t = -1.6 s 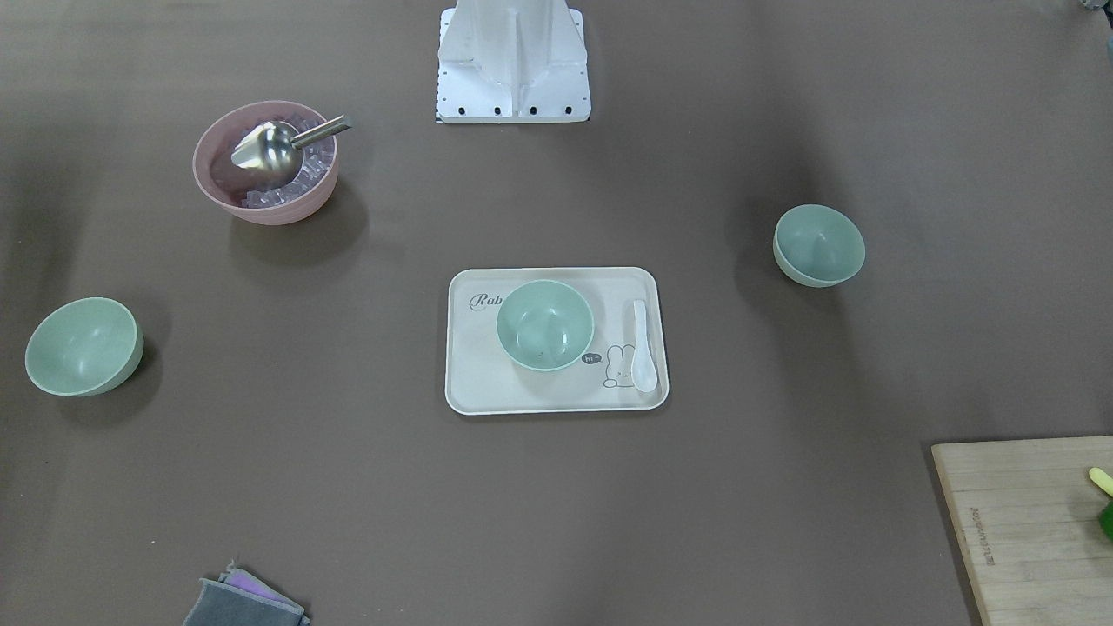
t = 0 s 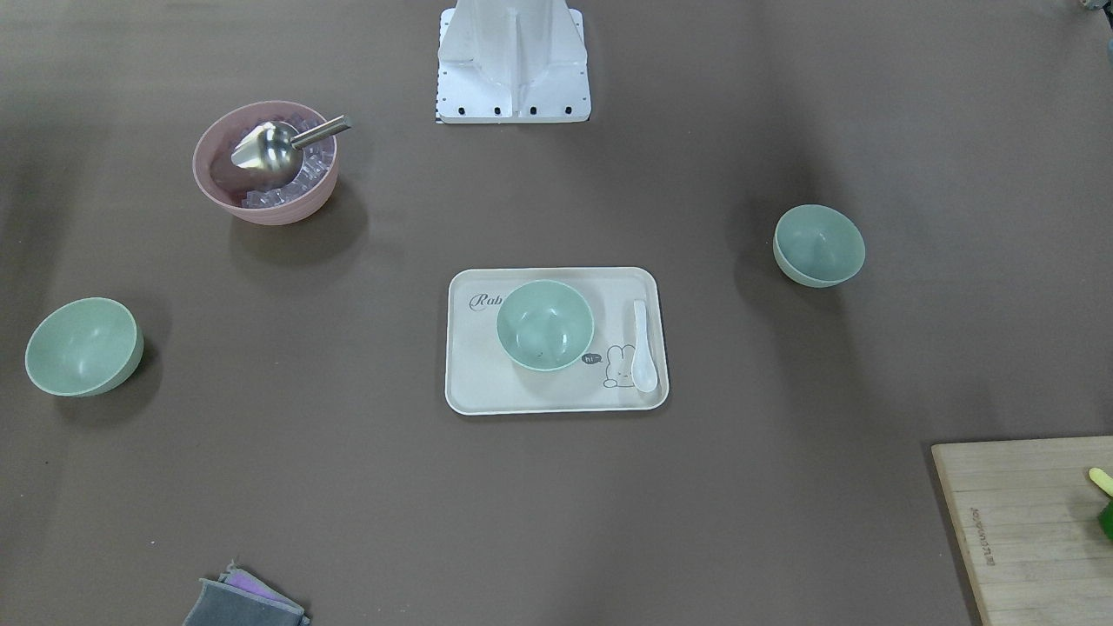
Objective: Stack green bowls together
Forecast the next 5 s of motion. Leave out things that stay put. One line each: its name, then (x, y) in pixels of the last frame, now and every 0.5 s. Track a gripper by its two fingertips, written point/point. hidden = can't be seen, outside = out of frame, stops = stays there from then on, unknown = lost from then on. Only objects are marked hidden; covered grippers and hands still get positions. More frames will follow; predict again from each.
green bowl: (83, 346) (83, 346) (83, 346) (86, 346) (102, 347) (146, 349) (223, 351) (329, 341) (435, 332) (541, 322) (544, 322)
green bowl: (819, 245) (819, 245) (819, 245) (819, 245) (819, 245) (816, 247) (806, 250) (768, 244) (730, 239) (692, 233) (627, 262)
robot's left gripper: outside outside/(1056, 247) (1000, 265)/(941, 263) (953, 277)/(895, 275) (936, 280)/(879, 278) (886, 262)/(835, 256) (848, 256)/(844, 255) (802, 258)/(800, 257) (786, 238)/(784, 237) (743, 239)/(740, 238) (672, 257)/(669, 257)
robot's right gripper: outside outside (10, 318)/outside (66, 347)/(8, 357) (64, 358)/(43, 362) (92, 373)/(90, 373) (193, 356)/(190, 356) (392, 292)/(389, 292) (486, 287)/(483, 286) (505, 305)/(492, 305) (450, 298)/(394, 298)

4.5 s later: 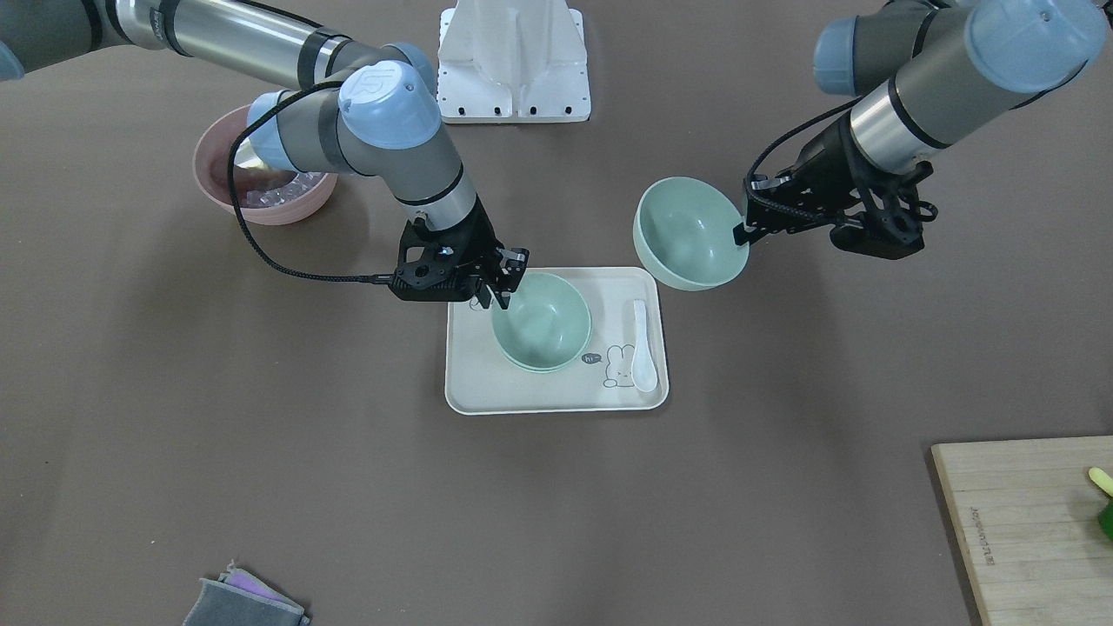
green bowl: (690, 233) (624, 263) (560, 293) (552, 309) (546, 320) stops
robot's left gripper: (741, 240)/(738, 239) (668, 258)/(666, 258) (611, 292)/(608, 291) (621, 320)/(586, 317) (792, 304)/(735, 295) (984, 270)/(922, 255) outside/(1062, 236) outside/(1103, 216) outside/(1089, 217) outside/(1082, 212) outside/(1083, 208)
robot's right gripper: (505, 305)/(491, 304) (445, 298)/(387, 299) (280, 311)/(217, 317) (216, 318)/(154, 325) (137, 339)/(73, 345) outside outside outside outside outside outside

